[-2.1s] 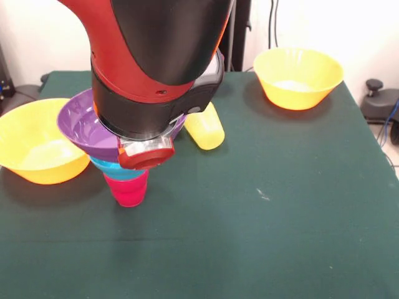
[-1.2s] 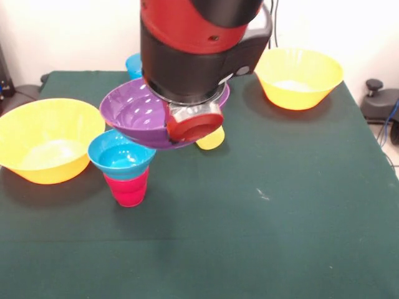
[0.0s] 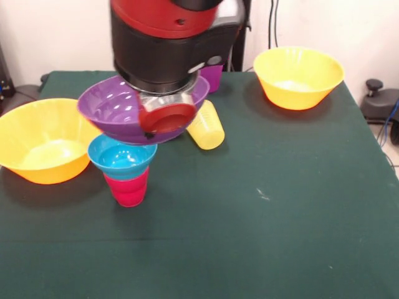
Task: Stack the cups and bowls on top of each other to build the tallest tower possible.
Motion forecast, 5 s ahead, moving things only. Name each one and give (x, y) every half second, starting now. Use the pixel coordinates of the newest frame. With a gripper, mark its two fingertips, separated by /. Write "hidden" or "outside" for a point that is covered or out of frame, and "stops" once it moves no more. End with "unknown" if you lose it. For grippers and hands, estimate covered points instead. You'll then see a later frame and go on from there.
wide purple bowl: (143, 108) (124, 133) (126, 218) (133, 258) (137, 262) stops
ridged blue bowl: (122, 154) (122, 154) (125, 171) (129, 196) (127, 199) (121, 201) (112, 204) (107, 204) stops
pink cup: (127, 183) (127, 183) hidden (126, 176) (123, 174) (120, 174) (115, 175) (111, 175) stops
gripper: (147, 130)/(147, 130) (118, 139)/(118, 137) (119, 157)/(112, 129) (123, 158)/(115, 129) (132, 159)/(123, 130) (163, 162)/(151, 134) (204, 178)/(188, 150) (205, 189)/(189, 162) (177, 174)/(165, 150) (158, 149)/(150, 127) (136, 140)/(131, 120)

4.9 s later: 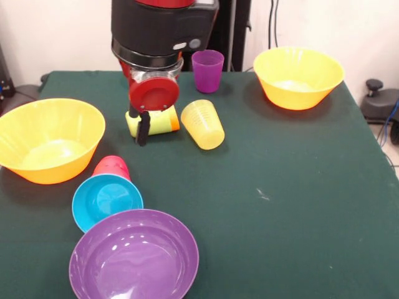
ridged blue bowl: (107, 204) (107, 204) (107, 204) (107, 204) (107, 204) (107, 204) (107, 204) (107, 202) (105, 196) (104, 191) (105, 188)
pink cup: (111, 175) (111, 175) (111, 175) (111, 175) (111, 175) (111, 175) (111, 175) (111, 174) (109, 170) (108, 164) (108, 159)
gripper: (136, 140)/(130, 120) (122, 147)/(117, 128) (111, 147)/(105, 128) (96, 142)/(91, 123) (82, 140)/(77, 121) (75, 156)/(69, 138) (90, 168)/(83, 150) (100, 175)/(92, 158) (95, 172)/(87, 155) (95, 165)/(88, 148) (97, 162)/(89, 146)

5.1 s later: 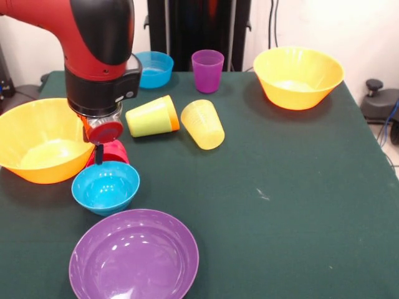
wide purple bowl: (134, 262) (134, 262) (134, 262) (134, 262) (134, 262) (134, 262) (135, 268) (135, 282) (133, 288) stops
ridged blue bowl: (105, 188) (105, 188) (96, 185) (87, 182) (90, 183) (94, 187) (100, 199) (103, 212) (98, 219) stops
pink cup: (108, 159) (107, 159) (110, 156) (135, 169) (143, 196) (142, 197) (147, 199) (156, 204) (157, 210) (160, 213) (160, 214)
large yellow-orange bowl: (46, 141) (46, 141) (45, 141) (42, 140) (38, 140) (40, 142) (56, 147) (85, 152) (118, 155) (150, 158) (184, 159)
gripper: (97, 162)/(89, 146) (92, 169)/(83, 154) (91, 180)/(83, 165) (75, 171)/(73, 168) (74, 171)/(72, 168) (75, 168)/(74, 167) (94, 172)/(94, 171) (129, 174)/(129, 174) (156, 175)/(156, 175) (182, 178)/(182, 178) (216, 180)/(216, 180)

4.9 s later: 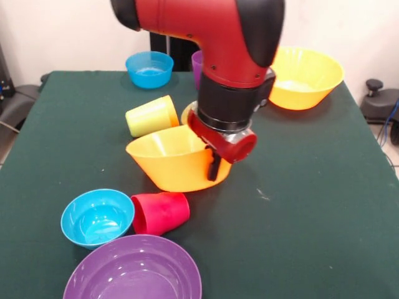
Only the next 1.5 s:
pink cup: (160, 213) (163, 217) (165, 220) (158, 224)
large yellow-orange bowl: (181, 158) (198, 166) (203, 173) (203, 177)
gripper: (208, 178)/(208, 178) (237, 189)/(237, 189) (244, 205)/(244, 205) (244, 219)/(231, 205)

